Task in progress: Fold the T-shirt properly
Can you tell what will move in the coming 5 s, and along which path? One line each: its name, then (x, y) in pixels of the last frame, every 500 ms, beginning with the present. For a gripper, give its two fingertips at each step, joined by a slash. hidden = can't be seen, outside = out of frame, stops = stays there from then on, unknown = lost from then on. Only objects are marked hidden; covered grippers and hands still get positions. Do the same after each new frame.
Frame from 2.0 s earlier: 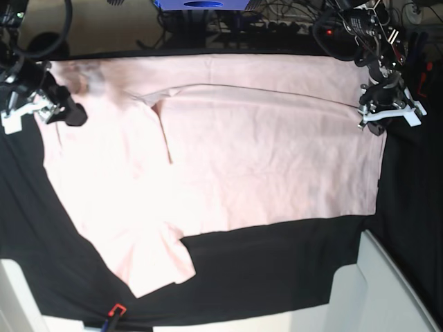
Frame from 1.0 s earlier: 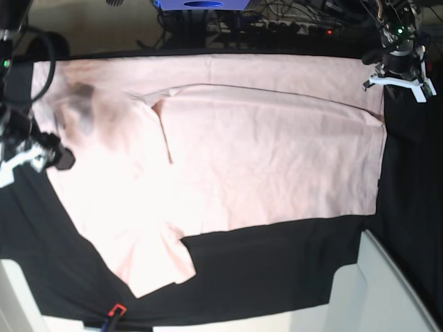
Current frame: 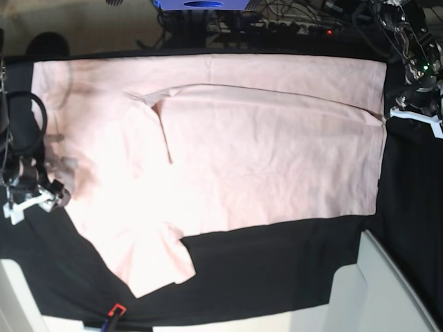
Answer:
robot's left gripper: (411, 123)/(411, 123) (421, 123)/(411, 129) (409, 150)/(391, 161) (374, 163)/(357, 173) (394, 150)/(378, 162) (381, 156)/(364, 167) (371, 168)/(356, 181) (388, 159)/(373, 171) (379, 164)/(370, 171) (371, 168)/(370, 169) (373, 175)/(372, 176)
robot's right gripper: (68, 198)/(49, 184) (83, 201)/(69, 193) (76, 197)/(75, 197) (77, 193)/(76, 192) (77, 190)/(77, 190) (79, 190)/(78, 189) (79, 187)/(79, 187) (79, 187)/(78, 187) (78, 187)/(78, 187) (78, 188)/(77, 187) (65, 201)/(64, 201)

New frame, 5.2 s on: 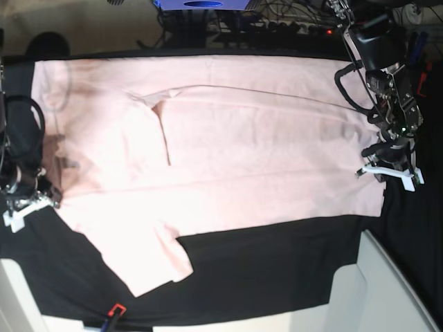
pale pink T-shirt: (204, 151) (200, 147) (197, 142) (197, 135) (197, 129) stops
robot's left gripper: (379, 174)/(378, 175) (382, 164)/(381, 164) (387, 156)/(386, 156) (391, 153)/(390, 154) (402, 137)/(401, 138) (411, 125)/(394, 131) (418, 145)/(402, 155) (422, 142)/(406, 151) (422, 144)/(406, 153) (421, 144)/(405, 153) (399, 156)/(380, 168)
robot's right gripper: (60, 199)/(59, 198) (56, 194)/(56, 194) (60, 181)/(59, 181) (51, 172)/(51, 171) (51, 152)/(50, 152) (63, 153)/(48, 141) (76, 191)/(55, 183) (93, 188)/(70, 181) (107, 185)/(90, 181) (105, 177)/(105, 177) (105, 177)/(105, 177)

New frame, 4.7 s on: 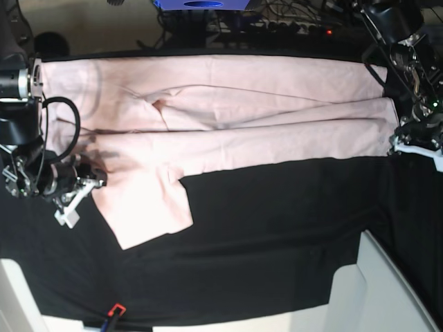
pale pink T-shirt: (197, 126) (197, 126) (197, 126) (198, 127) (200, 129) (202, 132) (204, 137) (206, 142) (206, 145) (204, 143) (202, 140)
robot's left gripper: (419, 150)/(401, 161) (413, 147)/(396, 161) (404, 144)/(388, 159) (382, 152)/(365, 164) (374, 156)/(373, 157) (383, 194)/(382, 195) (393, 209)/(392, 210) (394, 213)/(393, 213) (395, 212)/(394, 213) (390, 204)/(390, 205) (379, 207)/(378, 207)
robot's right gripper: (105, 177)/(104, 177) (104, 177)/(103, 176) (104, 177)/(103, 176) (104, 175)/(103, 175) (104, 175)/(103, 175) (102, 201)/(102, 201) (86, 223)/(85, 223) (85, 243)/(84, 243) (86, 223)/(86, 223) (89, 219)/(88, 219) (91, 222)/(91, 222)

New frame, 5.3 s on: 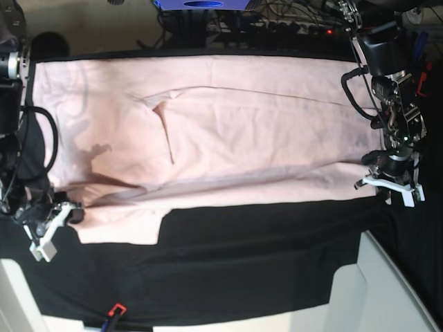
pale pink T-shirt: (201, 138) (199, 133) (199, 127) (196, 123) (196, 120) stops
robot's left gripper: (380, 194)/(379, 195) (381, 183)/(380, 183) (384, 171)/(383, 172) (386, 153)/(385, 154) (380, 137)/(379, 137) (373, 142)/(372, 142) (379, 144)/(375, 145) (414, 163)/(398, 170) (419, 138)/(404, 145) stops
robot's right gripper: (82, 214)/(81, 214) (82, 204)/(81, 204) (81, 183)/(80, 183) (84, 164)/(83, 164) (91, 146)/(91, 146) (95, 140)/(94, 140) (90, 142)/(74, 138) (80, 208)/(63, 203) (86, 202)/(64, 192) (108, 199)/(86, 194) (107, 196)/(106, 196)

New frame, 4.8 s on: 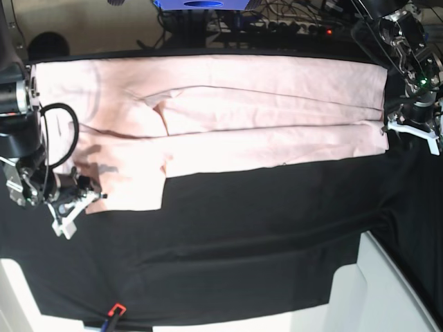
pale pink T-shirt: (196, 120) (198, 118) (199, 116) (199, 116) (199, 116) (199, 116) (199, 116) (198, 116) (192, 116) (191, 116) (186, 116)
robot's left gripper: (418, 137)/(403, 144) (420, 139)/(405, 145) (419, 140)/(403, 147) (418, 141)/(403, 147) (412, 148)/(391, 154) (414, 124)/(389, 138) (393, 122)/(369, 137) (373, 125)/(364, 129) (359, 119)/(357, 119) (361, 130)/(359, 130) (341, 123)/(339, 124)
robot's right gripper: (100, 192)/(100, 192) (104, 172)/(104, 173) (84, 138)/(83, 138) (106, 102)/(103, 102) (72, 114)/(51, 113) (74, 111)/(53, 110) (75, 110)/(53, 109) (75, 110)/(54, 109) (76, 110)/(54, 109) (76, 110)/(55, 109) (96, 103)/(74, 104)

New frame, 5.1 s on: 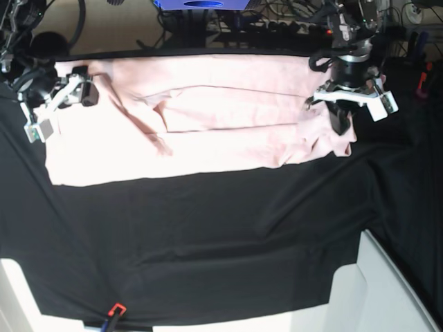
pale pink T-shirt: (185, 116) (176, 116) (167, 117) (159, 117) stops
robot's left gripper: (336, 128)/(334, 129) (284, 147)/(281, 148) (241, 150)/(239, 150) (211, 154)/(208, 154) (211, 163)/(191, 163) (393, 110)/(393, 110) (420, 58)/(420, 58) (421, 59)/(421, 59) (421, 59)/(421, 59) (421, 59)/(421, 59) (417, 59)/(417, 59)
robot's right gripper: (95, 98)/(73, 100) (83, 95)/(62, 97) (81, 94)/(59, 97) (81, 96)/(60, 99) (82, 96)/(61, 98) (152, 99)/(130, 115) (241, 111)/(220, 129) (259, 125)/(240, 143) (248, 138)/(229, 155) (250, 141)/(249, 142) (242, 116)/(241, 116)

